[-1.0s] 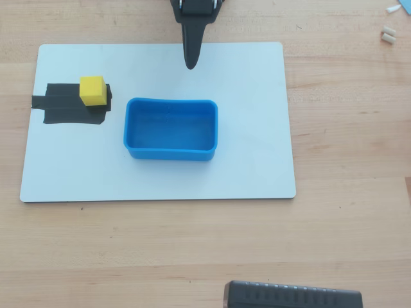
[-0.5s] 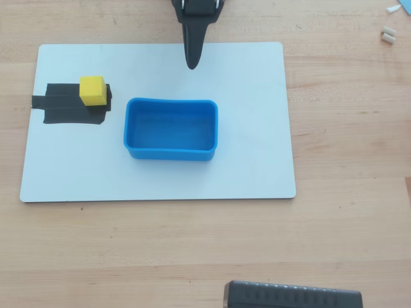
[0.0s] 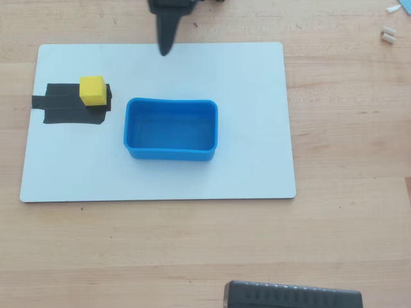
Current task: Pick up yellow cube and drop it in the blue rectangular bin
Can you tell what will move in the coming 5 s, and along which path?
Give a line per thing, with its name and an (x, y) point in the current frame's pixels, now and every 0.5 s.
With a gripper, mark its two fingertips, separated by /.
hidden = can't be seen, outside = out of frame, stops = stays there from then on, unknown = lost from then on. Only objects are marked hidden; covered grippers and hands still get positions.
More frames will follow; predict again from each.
yellow cube: (93, 90) (93, 90) (93, 90) (93, 90) (95, 88) (98, 83) (113, 84) (144, 97) (176, 109) (191, 118) (195, 126)
gripper: (163, 55)/(163, 55) (108, 58)/(108, 58) (97, 73)/(97, 73) (90, 72)/(88, 103) (97, 75)/(96, 109) (100, 77)/(99, 96) (120, 61)/(118, 81) (178, 68)/(179, 87) (193, 108)/(195, 125) (185, 110)/(186, 131) (198, 74)/(199, 76)

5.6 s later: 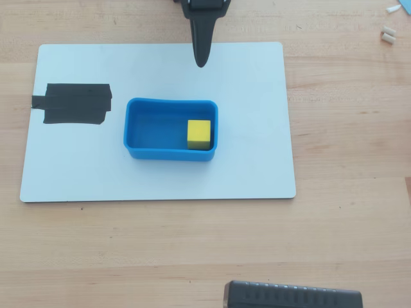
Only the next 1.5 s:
gripper: (201, 67)/(201, 67) (198, 72)/(198, 72) (195, 72)/(195, 72) (191, 72)/(191, 72)

